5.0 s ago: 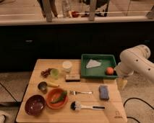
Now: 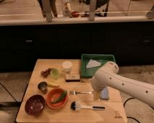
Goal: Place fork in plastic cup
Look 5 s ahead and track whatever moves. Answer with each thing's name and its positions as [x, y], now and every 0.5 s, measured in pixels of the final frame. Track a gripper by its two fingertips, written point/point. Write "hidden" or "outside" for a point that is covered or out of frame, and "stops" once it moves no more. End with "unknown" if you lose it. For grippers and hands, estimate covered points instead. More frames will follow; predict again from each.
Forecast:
robot's right gripper: [95, 100]/[89, 82] [91, 99]/[86, 82] [88, 99]/[83, 83] [87, 101]/[82, 85] [86, 101]/[82, 86] [86, 102]/[82, 86] [86, 101]/[82, 86] [86, 100]/[82, 86] [85, 99]/[82, 88] [84, 92]/[84, 90] [83, 87]/[83, 85]

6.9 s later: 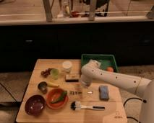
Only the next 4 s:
metal fork: [81, 93] [81, 93] [81, 92] [81, 92] [81, 91] [81, 92] [81, 90] [80, 86] [78, 81]
robot's right gripper: [83, 97]/[79, 83] [83, 98]/[80, 85] [82, 95]/[81, 89] [82, 92]/[82, 91] [82, 93]/[82, 92] [82, 92]/[82, 91] [82, 90]/[82, 89] [81, 85]/[81, 84] [79, 81]/[78, 80]

